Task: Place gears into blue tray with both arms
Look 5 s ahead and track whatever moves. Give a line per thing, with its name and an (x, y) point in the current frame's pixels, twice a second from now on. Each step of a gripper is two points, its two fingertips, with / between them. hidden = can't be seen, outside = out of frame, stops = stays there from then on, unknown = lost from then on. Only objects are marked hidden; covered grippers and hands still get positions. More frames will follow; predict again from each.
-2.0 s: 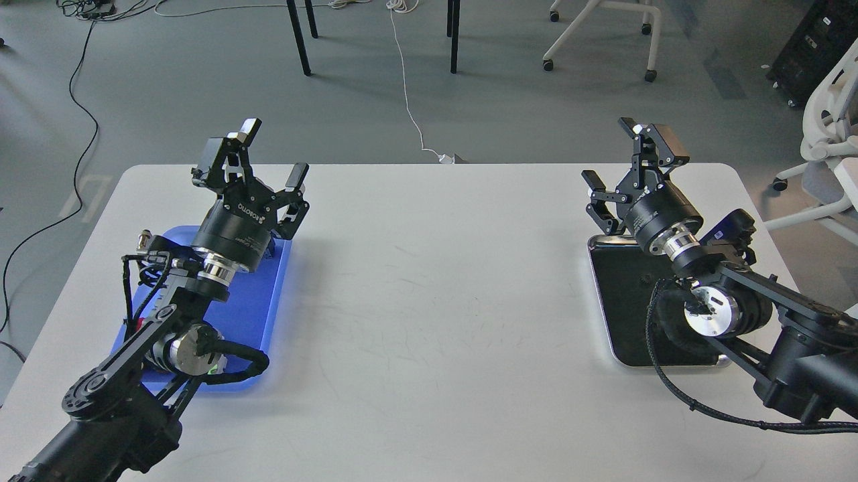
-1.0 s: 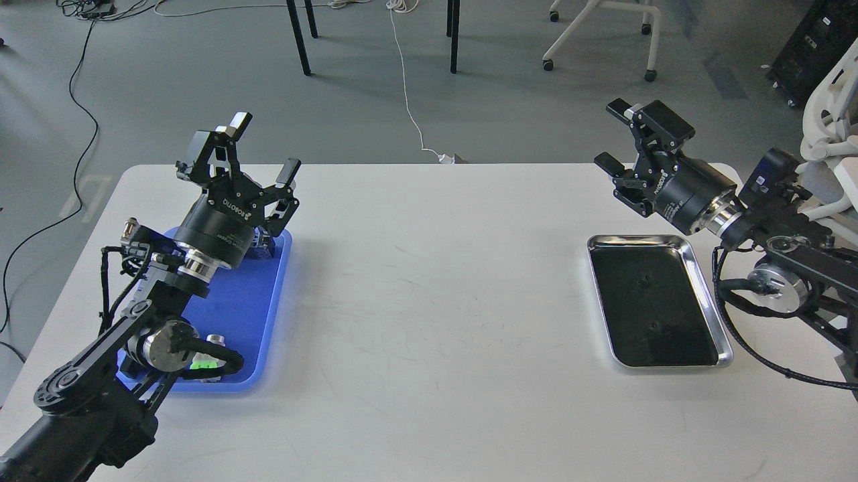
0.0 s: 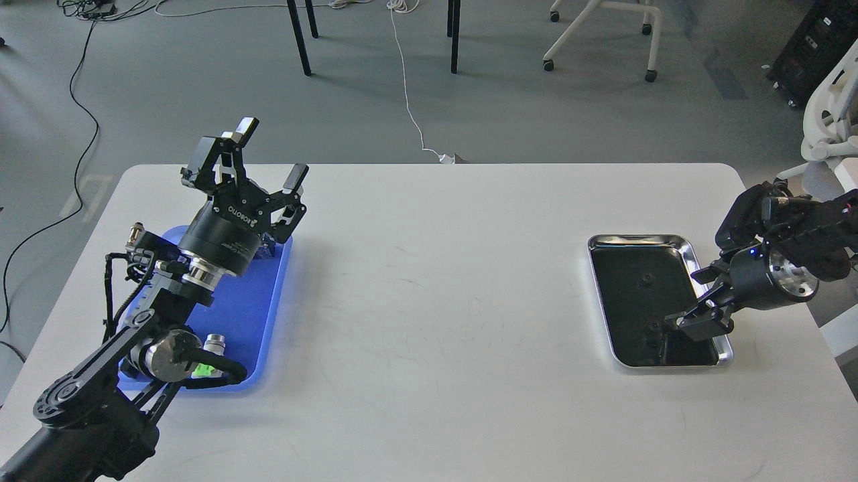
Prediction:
small black gear: (654, 327) (654, 327) (654, 327) (649, 318) (634, 296) (567, 270) (463, 305) (456, 321) stops
robot's left gripper: (252, 119)/(301, 161) (252, 122)/(302, 163) (251, 121)/(301, 163) (251, 121)/(301, 163) (251, 121)/(301, 163) (249, 118)/(299, 160) (249, 114)/(300, 157) (246, 114)/(296, 157) (244, 113)/(295, 156) (244, 115)/(293, 158) (364, 170)/(368, 199)
robot's right gripper: (674, 320)/(698, 281) (660, 330)/(677, 301) (647, 342)/(662, 316) (650, 336)/(658, 322) (650, 329)/(654, 323) (559, 263)/(564, 257) (465, 304)/(469, 298) (455, 327)/(461, 317) (449, 334)/(470, 300) (463, 194)/(496, 197) (644, 125)/(608, 170)

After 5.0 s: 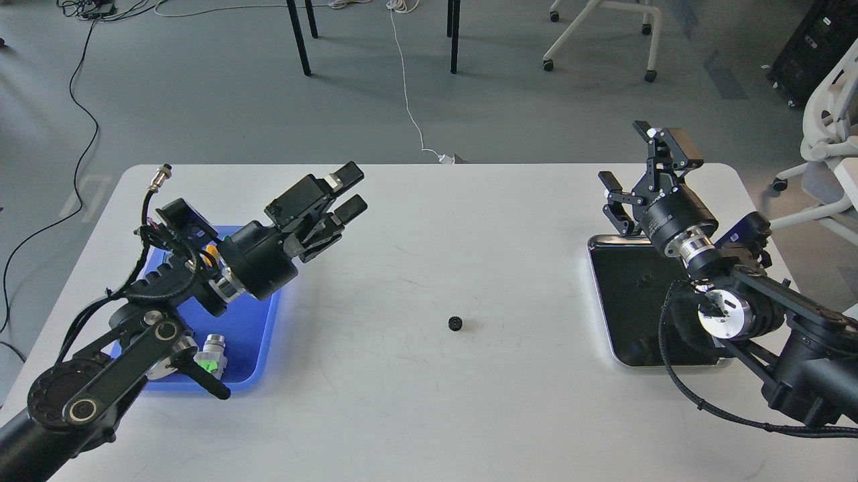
small black gear: (456, 323) (456, 323) (456, 323) (456, 323) (443, 306) (426, 283) (344, 261) (233, 282) (202, 297) (194, 301) (194, 301)
robot's left gripper: (357, 166)/(364, 197) (472, 297)/(445, 256) (474, 332)/(454, 289) (482, 341)/(464, 301) (470, 336)/(460, 313) (466, 322)/(463, 316) (318, 239)/(314, 233) (230, 279)/(224, 273) (213, 297)/(201, 286) (214, 273)/(176, 243) (320, 115)/(307, 142)
robot's right gripper: (639, 124)/(605, 169) (693, 153)/(644, 192) (697, 157)/(649, 195) (701, 159)/(652, 198) (704, 163)/(655, 201) (704, 164)/(655, 202) (704, 163)/(656, 201) (698, 164)/(650, 203) (698, 163)/(649, 201) (697, 162)/(648, 201) (670, 148)/(637, 195)

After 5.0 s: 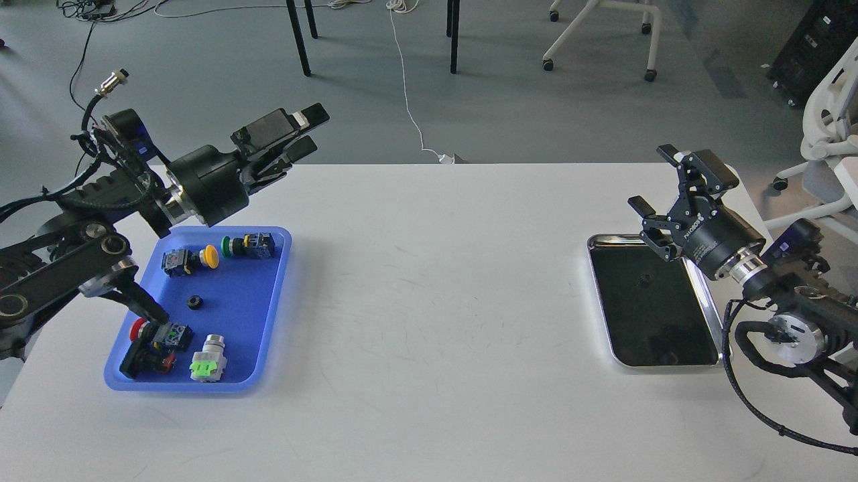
small black gear: (645, 280) (645, 280) (645, 280) (645, 280) (645, 280) (645, 280) (643, 280) (641, 280) (574, 242) (488, 293) (435, 325)
robot's left gripper: (321, 104)/(314, 138) (287, 103)/(314, 151) (290, 118)/(319, 164) (292, 124)/(322, 170) (293, 126)/(322, 173) (292, 129)/(322, 175) (293, 129)/(322, 175) (292, 128)/(322, 175) (285, 122)/(315, 169) (277, 119)/(309, 165) (274, 126)/(306, 172)
robot's right gripper: (662, 148)/(634, 196) (657, 216)/(693, 222) (651, 259)/(690, 231) (640, 289)/(674, 263) (626, 290)/(657, 268) (632, 289)/(658, 272) (642, 286)/(653, 279) (642, 283)/(648, 279) (567, 224)/(573, 219) (438, 308)/(443, 302) (430, 334)/(444, 317)

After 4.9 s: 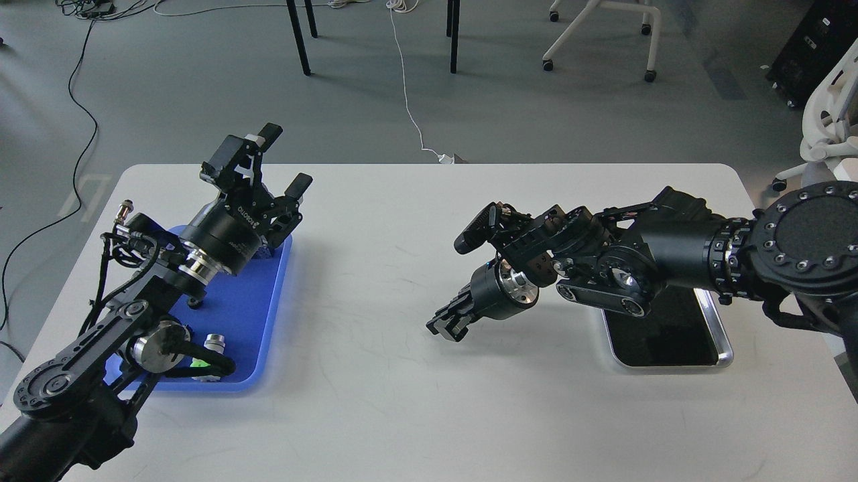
small black gear: (436, 325) (432, 325) (432, 325) (432, 325) hidden (432, 325) (432, 325) (433, 324) (417, 296) (310, 262) (248, 280)
robot's left gripper: (274, 125)/(306, 171) (274, 127)/(306, 173) (261, 112)/(299, 157) (420, 199)/(403, 214) (459, 321)/(433, 282) (461, 334)/(441, 301) (451, 337)/(433, 308) (443, 328)/(438, 322) (436, 315)/(432, 308) (302, 251)/(297, 244) (252, 279)/(244, 270)
robot's right gripper: (435, 332)/(444, 319) (416, 335)/(445, 303) (456, 160)/(481, 185) (658, 120)/(617, 168) (680, 141)/(634, 185) stops

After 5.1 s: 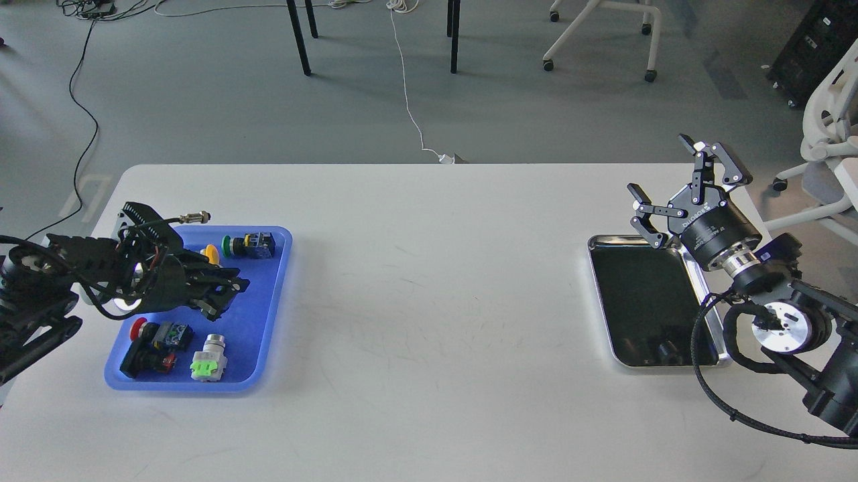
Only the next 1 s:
robot's left gripper: (249, 284)/(239, 274) (248, 273)/(213, 245) (309, 120)/(301, 150)

